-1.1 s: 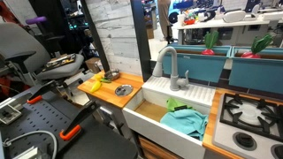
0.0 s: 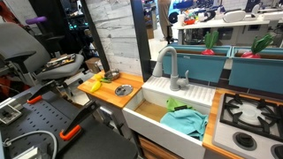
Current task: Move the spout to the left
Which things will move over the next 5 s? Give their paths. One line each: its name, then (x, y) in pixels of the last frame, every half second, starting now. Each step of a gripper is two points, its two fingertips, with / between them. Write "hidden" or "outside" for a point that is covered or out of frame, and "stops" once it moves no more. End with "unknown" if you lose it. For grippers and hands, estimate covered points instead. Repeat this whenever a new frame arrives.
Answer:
gripper: outside outside outside (122, 37)/(102, 28) (148, 57)/(131, 47) (165, 61)/(147, 51) (164, 63)/(152, 57) (160, 62)/(156, 60) (156, 60)/(153, 58) (154, 56)/(151, 54) (154, 54)/(151, 51)

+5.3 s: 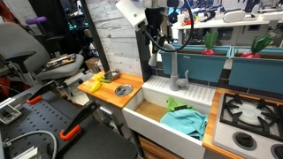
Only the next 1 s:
gripper: (154, 54)/(148, 46) (152, 45)/(141, 34) (127, 52)/(114, 41)

